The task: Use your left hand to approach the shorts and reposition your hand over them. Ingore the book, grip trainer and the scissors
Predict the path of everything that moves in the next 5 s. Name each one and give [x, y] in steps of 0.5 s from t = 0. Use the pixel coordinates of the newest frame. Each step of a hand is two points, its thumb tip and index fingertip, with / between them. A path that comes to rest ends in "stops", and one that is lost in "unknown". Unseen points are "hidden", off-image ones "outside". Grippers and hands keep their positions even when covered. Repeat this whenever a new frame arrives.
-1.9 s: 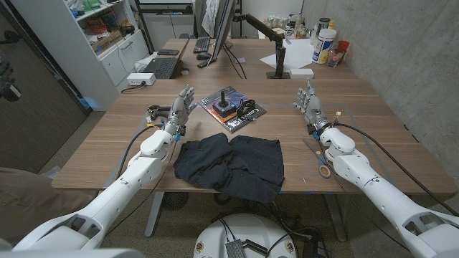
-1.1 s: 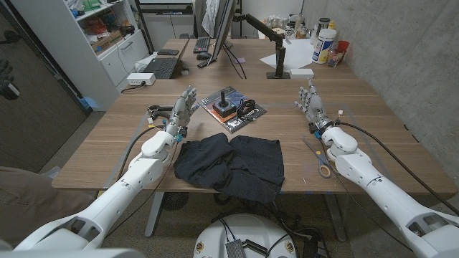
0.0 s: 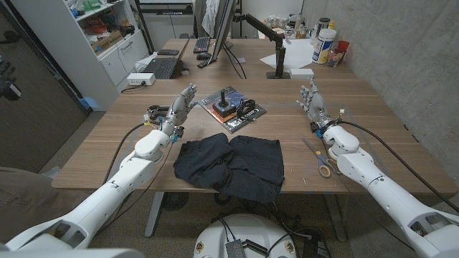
left robot hand: [197, 102]/[196, 86] [197, 100]/[198, 85] [198, 98]/[202, 84] [201, 95]/[206, 83] [208, 94]/[212, 81] [214, 92]/[217, 80] [219, 93]/[222, 81] [223, 96]/[226, 83] [226, 101]/[229, 87] [229, 105]/[231, 91] [229, 111]/[231, 97]

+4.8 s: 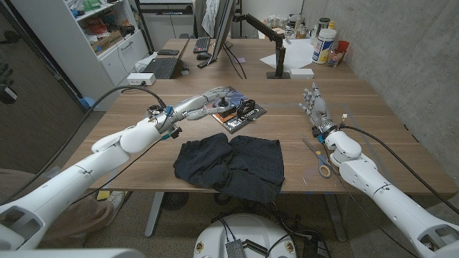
left robot hand: [231, 108]/[232, 94] [227, 116]/[231, 101] [227, 121]/[232, 105] [229, 125]/[235, 108] [231, 128]/[238, 111] [229, 133]/[239, 116] [228, 136]/[238, 119] [226, 140]/[237, 121] [225, 143]/[236, 124] [224, 145]/[235, 126] [223, 149]/[236, 129]

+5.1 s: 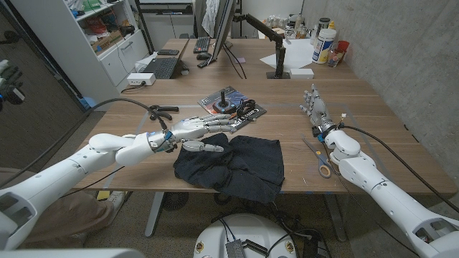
left robot hand: [223, 150]/[236, 130] [223, 152]/[237, 133] [223, 155]/[237, 135] [223, 157]/[237, 137] [222, 158]/[237, 139] [223, 160]/[237, 141] [223, 162]/[238, 144] [224, 164]/[238, 146] [224, 166]/[239, 148] stops

